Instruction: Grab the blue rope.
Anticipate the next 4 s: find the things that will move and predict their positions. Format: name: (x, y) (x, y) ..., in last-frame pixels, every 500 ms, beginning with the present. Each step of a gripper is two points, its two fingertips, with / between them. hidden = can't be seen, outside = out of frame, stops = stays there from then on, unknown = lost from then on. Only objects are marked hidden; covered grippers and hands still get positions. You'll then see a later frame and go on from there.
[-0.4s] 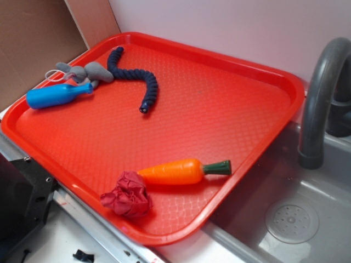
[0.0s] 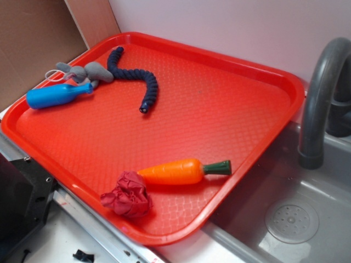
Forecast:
dark blue rope: (137, 76) (137, 76) (137, 76) (137, 76) (137, 76) (138, 76) (137, 77) (121, 53) (109, 47)
robot's right gripper: outside/(5, 19) (24, 26)/(66, 26) (91, 59)/(135, 51) (128, 83)/(167, 77) (144, 99)/(180, 93) (154, 100)/(178, 95) (151, 102)/(167, 100) (126, 61)/(140, 63) (89, 19)/(103, 19)

